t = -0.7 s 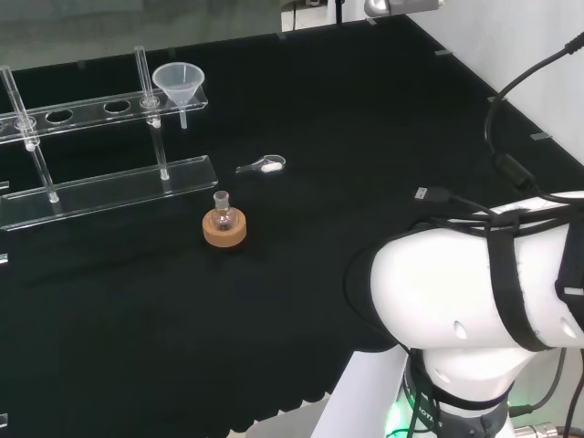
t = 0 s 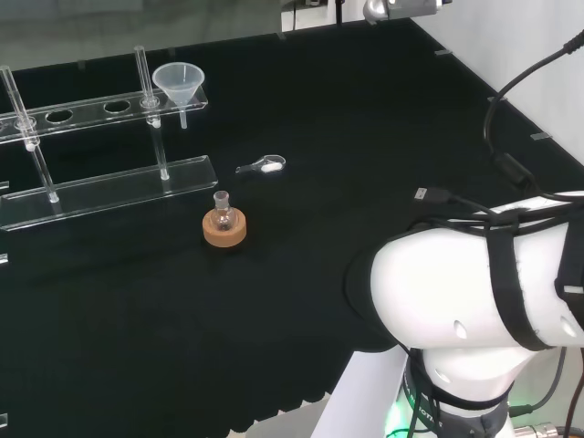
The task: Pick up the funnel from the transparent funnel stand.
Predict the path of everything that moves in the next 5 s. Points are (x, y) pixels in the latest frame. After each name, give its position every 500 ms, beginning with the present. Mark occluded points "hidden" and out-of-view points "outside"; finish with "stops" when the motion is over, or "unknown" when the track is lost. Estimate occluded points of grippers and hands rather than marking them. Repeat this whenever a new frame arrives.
translucent plastic funnel: (179, 88) (179, 88) (179, 88) (179, 88) (179, 88) (179, 88) (179, 88) (179, 88) (179, 88) (179, 84) (178, 74)
robot's hand: outside outside outside outside outside (176, 28) (166, 50) (162, 68) (166, 76) (168, 84) (182, 75)

